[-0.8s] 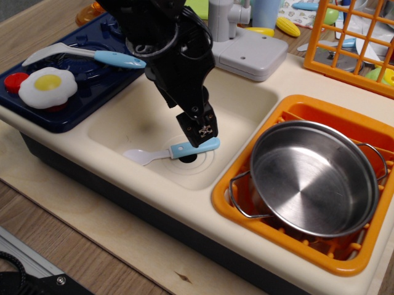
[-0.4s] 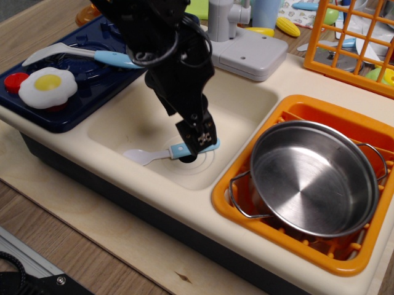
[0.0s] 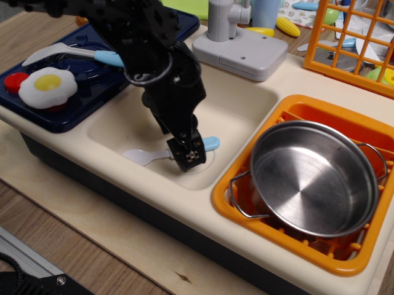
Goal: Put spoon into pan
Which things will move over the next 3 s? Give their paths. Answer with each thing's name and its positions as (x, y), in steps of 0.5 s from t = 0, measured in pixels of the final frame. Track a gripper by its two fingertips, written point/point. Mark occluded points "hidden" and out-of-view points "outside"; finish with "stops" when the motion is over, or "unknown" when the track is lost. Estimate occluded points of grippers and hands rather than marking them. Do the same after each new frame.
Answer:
white spoon with blue handle: (172, 152) (172, 152) (173, 151) (180, 143) (191, 132) (202, 122) (208, 116)
black robot gripper: (185, 170)/(166, 133) (193, 170)/(178, 138) (193, 160)/(185, 142) (203, 149)/(197, 135) (218, 136)/(212, 121) (234, 124)/(228, 107) (244, 117)/(237, 98)

